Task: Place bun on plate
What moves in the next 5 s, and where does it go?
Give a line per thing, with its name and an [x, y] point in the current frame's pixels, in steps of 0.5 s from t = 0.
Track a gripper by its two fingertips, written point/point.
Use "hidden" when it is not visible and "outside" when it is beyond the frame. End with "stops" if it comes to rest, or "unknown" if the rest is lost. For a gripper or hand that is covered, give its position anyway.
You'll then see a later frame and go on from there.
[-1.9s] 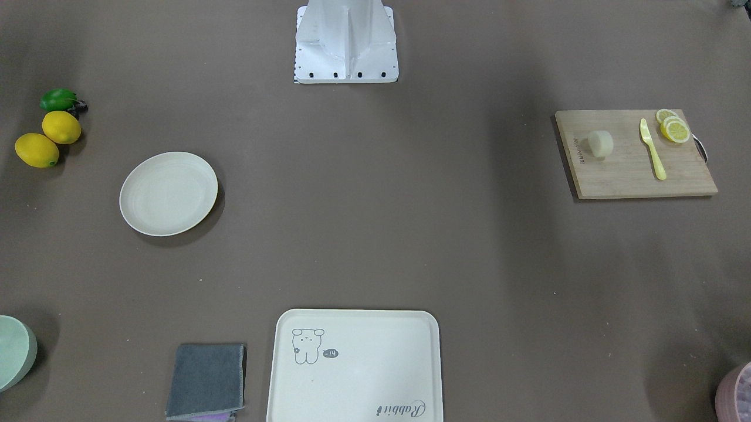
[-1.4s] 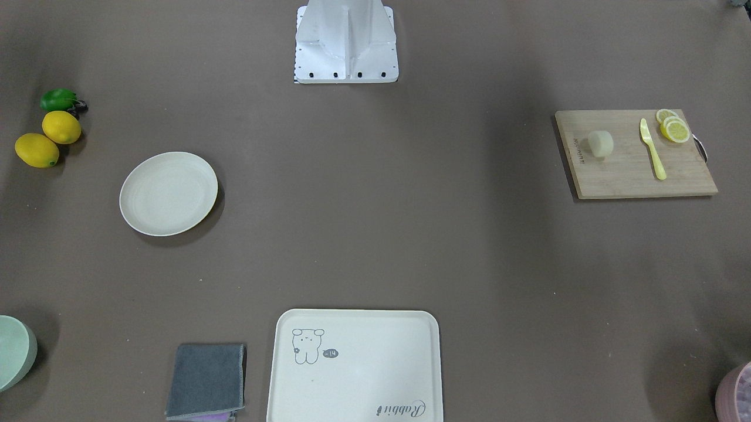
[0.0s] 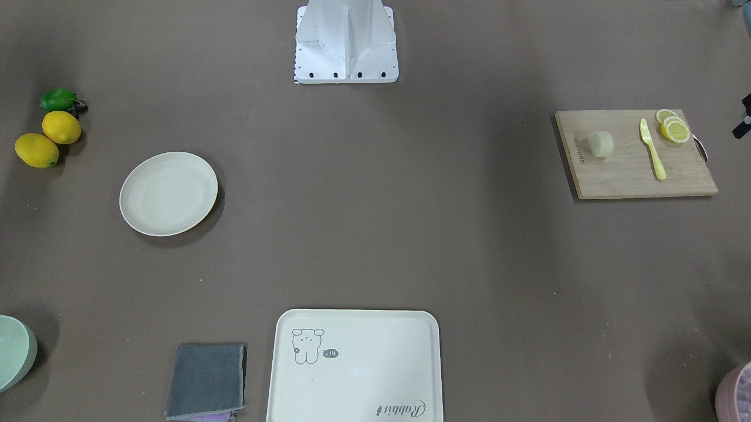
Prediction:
round white plate: [169, 193] [169, 193] [169, 193] [169, 193] [175, 190] [195, 182] [251, 175] [329, 167] [366, 167] [375, 172] [378, 173]
robot's left gripper: outside/[738, 137] [736, 155]/[693, 135] [730, 155]/[688, 135] [730, 155]/[688, 135] [731, 153]/[689, 133] [732, 150]/[690, 129] [732, 149]/[691, 129] [731, 149]/[690, 129] [731, 149]/[690, 130] [731, 149]/[690, 130] [706, 150]/[666, 135]
robot's right gripper: outside outside [41, 163]/outside [117, 188]/[83, 191] [144, 190]/[129, 191] [158, 180]/[154, 181] [213, 177]/[210, 177] [304, 160]/[302, 159] [341, 151]/[339, 151] [348, 157]/[320, 151] [304, 157]/[264, 148]

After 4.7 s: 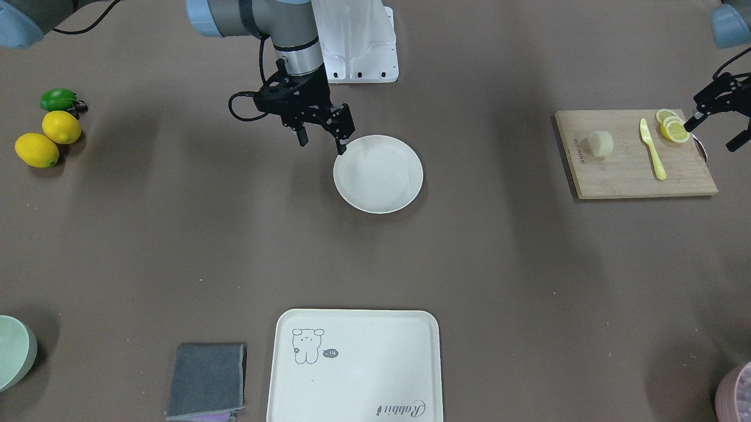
pale steamed bun: [600, 143] [600, 143] [600, 143] [602, 144] [604, 144] [558, 150] [505, 157] [454, 163] [415, 165] [376, 166] [364, 166]
robot's left gripper: [728, 149]/[688, 130] [693, 149]/[653, 136] [645, 141]/[609, 131] [624, 143]/[590, 136] [609, 147]/[594, 144] [590, 147]/[581, 144] [536, 161]/[527, 158] [446, 162]/[437, 159] [375, 160]/[366, 158] [376, 163]/[357, 159] [401, 166]/[364, 158]
robot's right gripper: [341, 154]/[307, 147] [276, 161]/[233, 151] [161, 174]/[110, 169] [64, 174]/[7, 174] [41, 172]/outside outside outside outside outside stops

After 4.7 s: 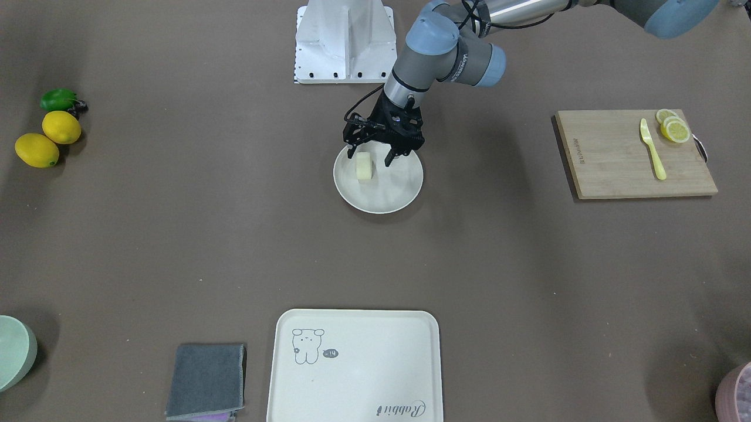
robot's left gripper: [385, 164]/[353, 157] [422, 161]/[382, 154] [559, 163]/[510, 154] [741, 174]/[683, 161] outside outside stops

